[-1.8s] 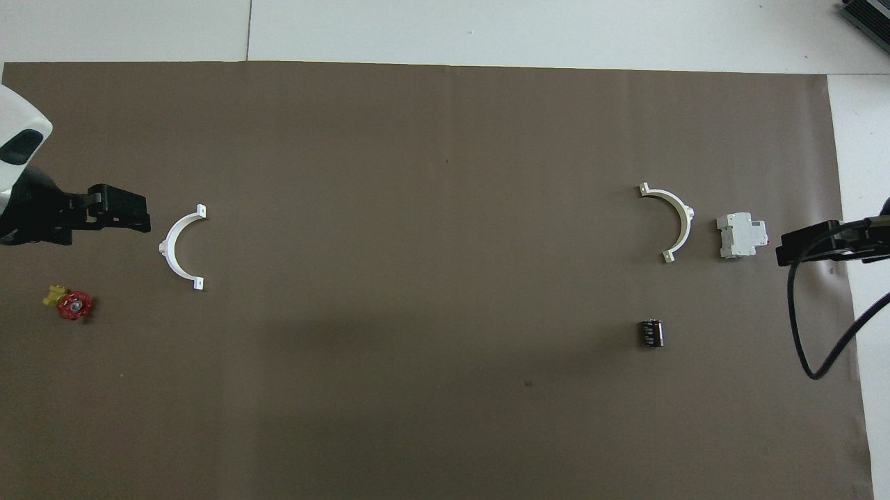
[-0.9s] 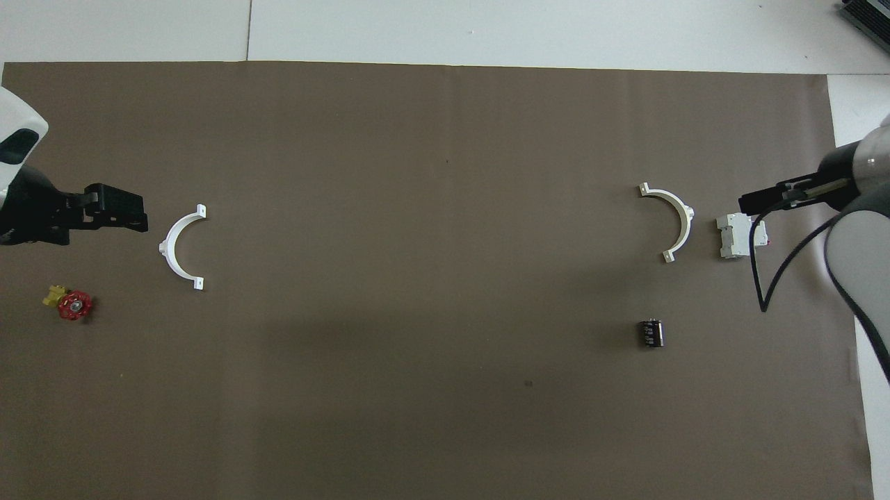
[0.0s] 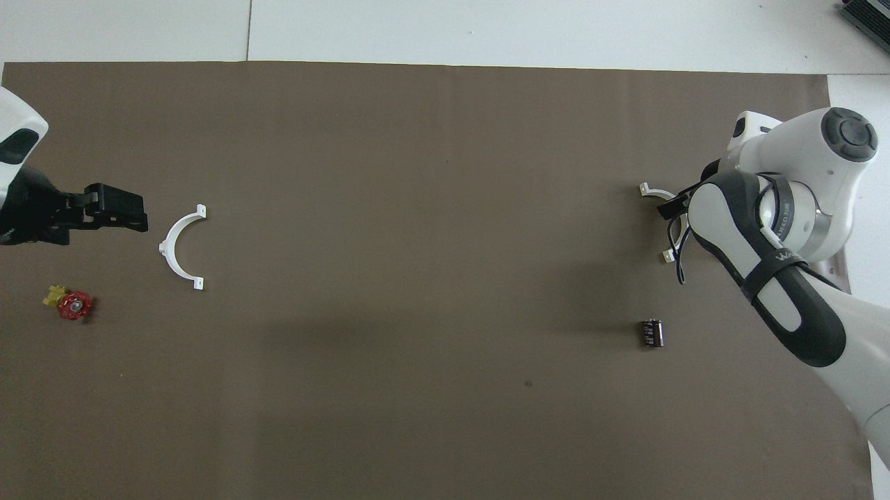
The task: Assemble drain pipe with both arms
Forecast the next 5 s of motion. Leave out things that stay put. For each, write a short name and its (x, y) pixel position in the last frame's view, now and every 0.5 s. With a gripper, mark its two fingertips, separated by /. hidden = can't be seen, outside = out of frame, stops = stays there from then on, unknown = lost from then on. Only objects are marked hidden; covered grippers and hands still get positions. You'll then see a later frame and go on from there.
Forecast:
white half-ring pipe clamp: (667, 222) (667, 222) (665, 225) (564, 214) (492, 237) (457, 249) (446, 257) (438, 262) stops
robot's left gripper: (139, 221)/(63, 235) (139, 221)/(64, 234) (139, 221)/(64, 234) (139, 220)/(64, 233) (139, 220)/(64, 233) (140, 220)/(65, 233) (141, 220)/(66, 233) (141, 219)/(66, 232) (145, 215)/(71, 229) (176, 219)/(112, 231) (174, 232)/(120, 239)
robot's right gripper: (707, 192)/(670, 214) (697, 203)/(675, 217) (676, 200)/(668, 205) (587, 207)/(576, 209) (492, 245)/(481, 244) (485, 247)/(474, 247) (472, 254)/(461, 255) (462, 257)/(452, 258) (480, 245)/(437, 248) (609, 199)/(549, 196) (775, 214)/(704, 213)

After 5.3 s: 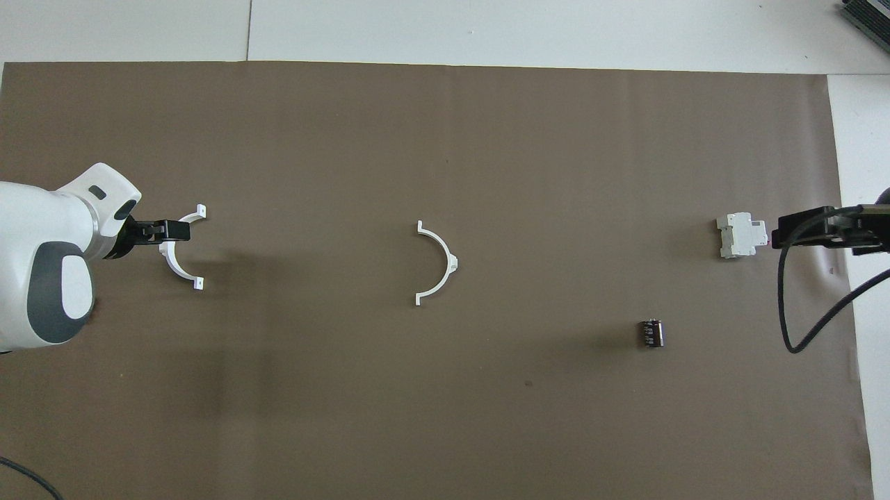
white half-ring pipe clamp: (182, 247) (182, 247) (182, 247) (185, 246) (201, 239) (253, 241) (344, 248) (385, 260) (388, 260) (394, 262) (396, 262)
robot's left gripper: (181, 233)/(128, 238) (179, 239)/(129, 250) (192, 237)/(146, 256) (192, 237)/(148, 256) (183, 244)/(173, 248) (278, 241)/(268, 244) (333, 252)/(322, 254) (375, 262)/(365, 265) (380, 265)/(370, 267) stops
robot's right gripper: (855, 245)/(780, 239) (882, 257)/(804, 249) (857, 244)/(780, 246) stops

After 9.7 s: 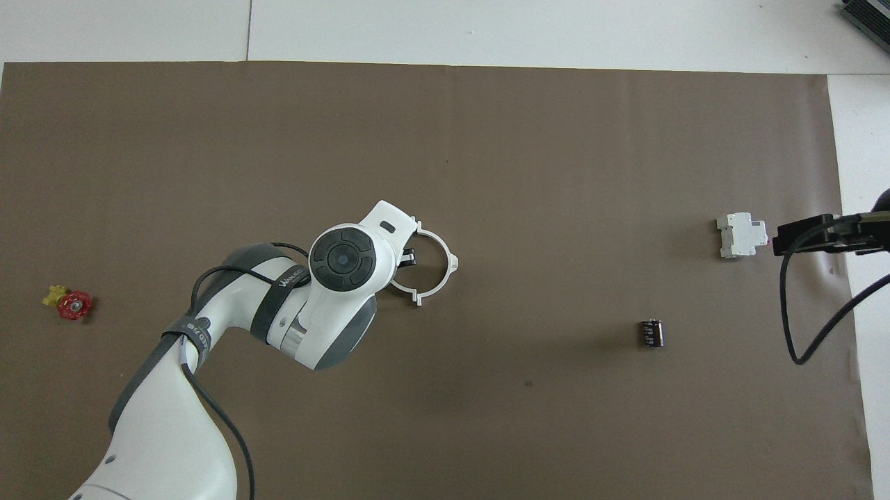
robot's left gripper: (386, 262)/(376, 264) (388, 261)/(373, 264) (402, 257)/(355, 266) (399, 257)/(352, 266) (366, 236)/(313, 247) (241, 225)/(177, 231) (121, 226)/(52, 226) (121, 226)/(56, 224) (114, 239)/(44, 234) (151, 247)/(75, 240) (143, 238)/(66, 232)

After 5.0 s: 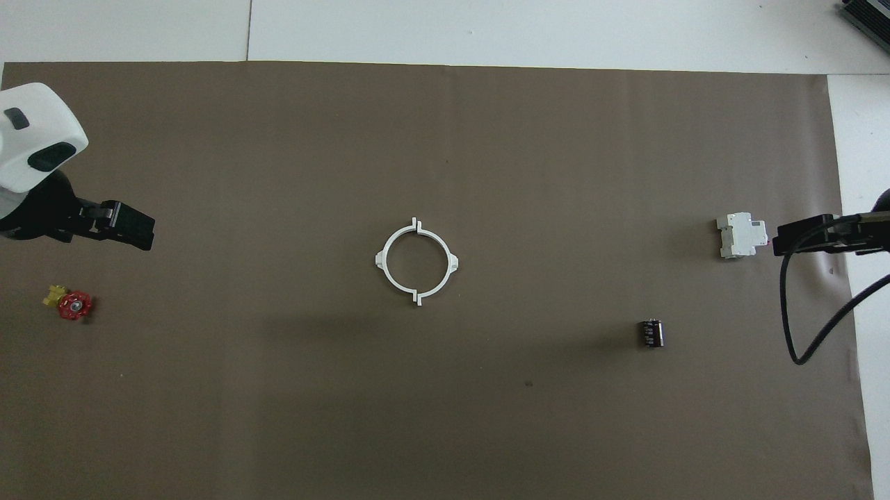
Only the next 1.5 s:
robot's left gripper: (144, 240)/(68, 234) (151, 229)/(78, 224) (151, 228)/(78, 222) (150, 216)/(76, 210)

